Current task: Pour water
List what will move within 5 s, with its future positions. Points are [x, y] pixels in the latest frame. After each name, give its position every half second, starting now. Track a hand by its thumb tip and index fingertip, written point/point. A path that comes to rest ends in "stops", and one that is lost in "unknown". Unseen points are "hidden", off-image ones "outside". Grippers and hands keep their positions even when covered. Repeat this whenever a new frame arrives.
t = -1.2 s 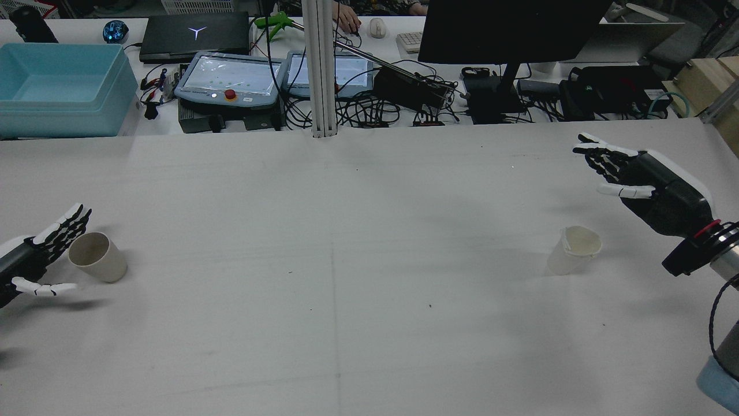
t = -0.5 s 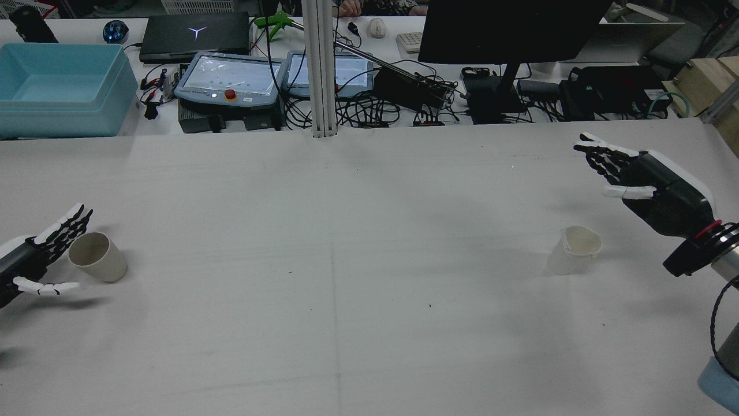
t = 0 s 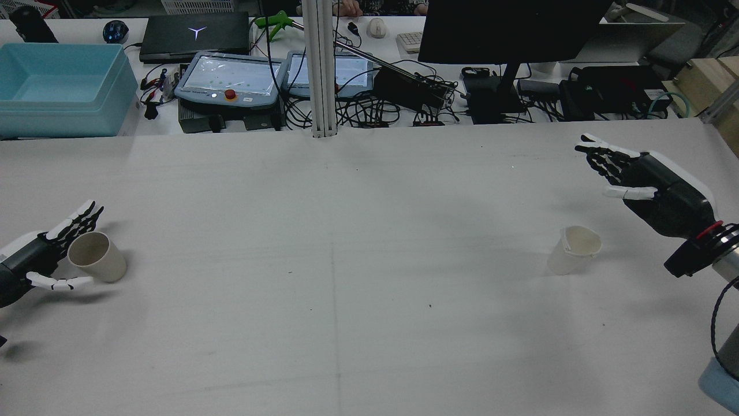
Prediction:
beige cup: [98, 258] [98, 258] [100, 258] [110, 260] [106, 266] [101, 260] [93, 257] [85, 257] [76, 259] [64, 264] [51, 270]
left robot hand: [92, 278]/[95, 201] [103, 276]/[103, 197] [112, 273]/[112, 194] [122, 284]/[139, 226] [128, 294]/[131, 252] [127, 284]/[126, 249] [120, 280]/[119, 246] [113, 280]/[111, 245] [105, 281]/[102, 248] [94, 285]/[91, 251] [82, 291]/[79, 256]
right robot hand: [603, 191]/[576, 144] [609, 194]/[581, 143] [617, 197]/[585, 143] [618, 198]/[585, 143] [621, 197]/[588, 141] [623, 196]/[594, 142] [621, 209]/[600, 168] [627, 257]/[607, 199] [608, 264]/[593, 206] [585, 264]/[569, 216] [564, 265]/[544, 228]

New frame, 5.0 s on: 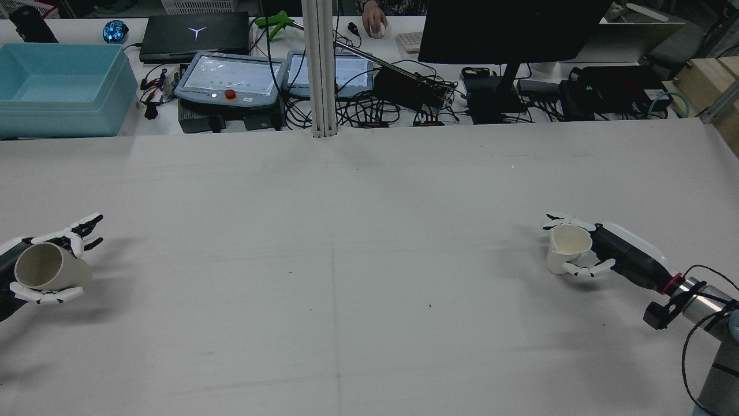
beige cup: [52, 269] [38, 274] [81, 258] [206, 228] [240, 222] [240, 220] [241, 220] [173, 240] [109, 257] [66, 263] [23, 269]
white paper cup: [567, 248] [565, 252] [583, 188] [618, 53] [451, 20] [307, 134] [292, 181] [452, 158] [592, 142] [619, 168] [647, 195]
left robot hand: [83, 290]/[80, 255] [70, 296]/[67, 260] [112, 281]/[108, 246] [230, 255]/[233, 220] [262, 251]/[268, 216] [262, 249]/[268, 215] [263, 247]/[269, 214] [196, 266]/[201, 233] [133, 283]/[137, 250] [90, 287]/[92, 254] [47, 292]/[47, 258]
right robot hand: [563, 265]/[544, 226] [570, 274]/[544, 251] [587, 203]/[563, 175] [626, 62]/[596, 38] [464, 29]/[434, 10] [321, 154]/[292, 109] [305, 199]/[277, 158] [458, 170]/[435, 140] [592, 150]/[572, 129] [623, 175]/[600, 159] [653, 201]/[627, 190]

